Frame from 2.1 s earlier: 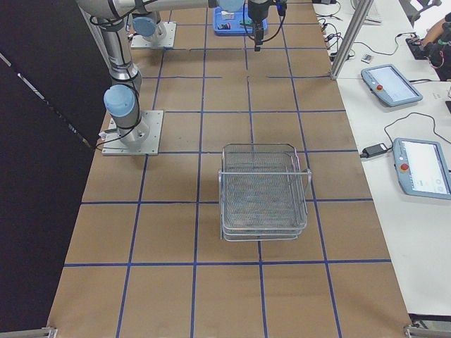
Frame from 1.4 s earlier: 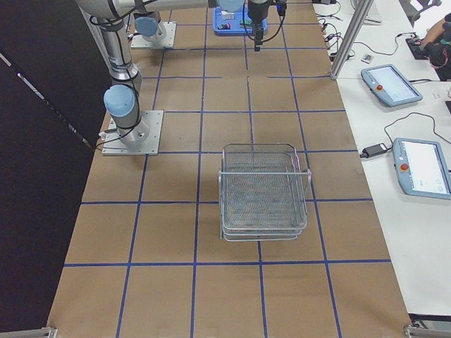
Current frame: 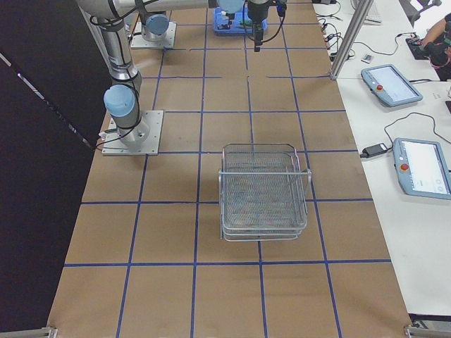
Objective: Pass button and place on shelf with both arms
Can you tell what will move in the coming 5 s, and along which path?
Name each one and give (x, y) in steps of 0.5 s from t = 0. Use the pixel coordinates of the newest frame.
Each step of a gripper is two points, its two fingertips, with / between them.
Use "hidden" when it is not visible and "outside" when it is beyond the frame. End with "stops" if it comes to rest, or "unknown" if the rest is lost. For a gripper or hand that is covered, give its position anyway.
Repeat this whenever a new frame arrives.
red push button: (224, 27) (224, 27) (224, 27) (224, 27) (224, 27) (223, 26) (225, 23) (230, 18) hidden hidden hidden
robot's left gripper: (227, 15)/(230, 23) (225, 17)/(227, 25) (222, 20)/(224, 27) (221, 21)/(223, 28) (219, 22)/(221, 29) (218, 23)/(220, 29) (219, 25)/(220, 28) (226, 18)/(227, 21) (237, 14)/(236, 17) (229, 25)/(223, 27) (227, 34)/(219, 35)
robot's right gripper: (255, 37)/(257, 51) (255, 37)/(257, 51) (255, 37)/(257, 51) (255, 37)/(257, 51) (255, 37)/(257, 51) (255, 37)/(257, 51) (254, 37)/(257, 51) (254, 38)/(256, 52) (254, 38)/(256, 52) (258, 41)/(259, 55) (263, 55)/(261, 73)

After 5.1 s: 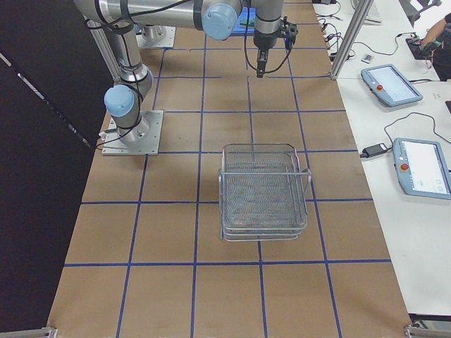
robot's right gripper: (262, 58)/(260, 76) (253, 65)/(248, 88) (240, 50)/(238, 73) (236, 37)/(235, 61) (231, 31)/(229, 54) (227, 28)/(227, 50) (225, 21)/(225, 43) (225, 24)/(225, 43) (225, 24)/(225, 43) (224, 24)/(224, 42) (224, 28)/(224, 38)

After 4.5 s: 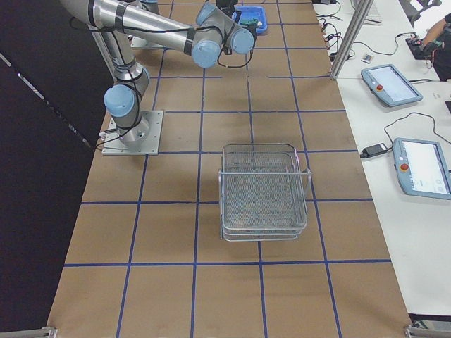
red push button: hidden hidden hidden hidden hidden (255, 145) (255, 150) (254, 159) stops
robot's left gripper: (231, 35)/(222, 36) (231, 35)/(222, 36) (233, 33)/(220, 34) (242, 23)/(225, 26) (247, 4)/(235, 9) outside outside stops
robot's right gripper: (224, 25)/(224, 41) (224, 28)/(224, 38) (224, 28)/(224, 37) (229, 34)/(229, 44) (241, 65)/(243, 75) (250, 112)/(252, 120) (250, 146)/(251, 155) (250, 148)/(252, 160) (249, 139)/(251, 157) (249, 94)/(255, 111) (249, 56)/(253, 71)

